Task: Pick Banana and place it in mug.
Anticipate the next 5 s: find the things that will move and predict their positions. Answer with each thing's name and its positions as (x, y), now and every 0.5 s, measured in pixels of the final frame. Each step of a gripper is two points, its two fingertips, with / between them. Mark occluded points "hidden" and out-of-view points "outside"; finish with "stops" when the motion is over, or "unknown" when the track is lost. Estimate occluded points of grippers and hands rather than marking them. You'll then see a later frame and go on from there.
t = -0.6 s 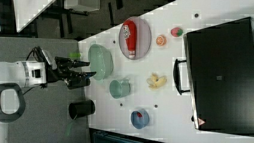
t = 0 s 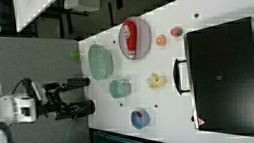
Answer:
peeled yellow toy banana: (157, 82) (157, 82) (157, 82) (157, 82) (154, 81) (148, 81) (131, 83) (112, 85) (99, 87) (97, 91) (104, 91)
black robot gripper: (78, 86)/(85, 107) (118, 92)/(110, 102) (155, 98)/(135, 97) (159, 91)/(145, 89) (157, 87)/(149, 85) (149, 85)/(145, 85) (131, 87)/(129, 87) (112, 89)/(112, 90) (99, 91)/(100, 92) (97, 94)/(99, 95) (100, 92)/(105, 95)

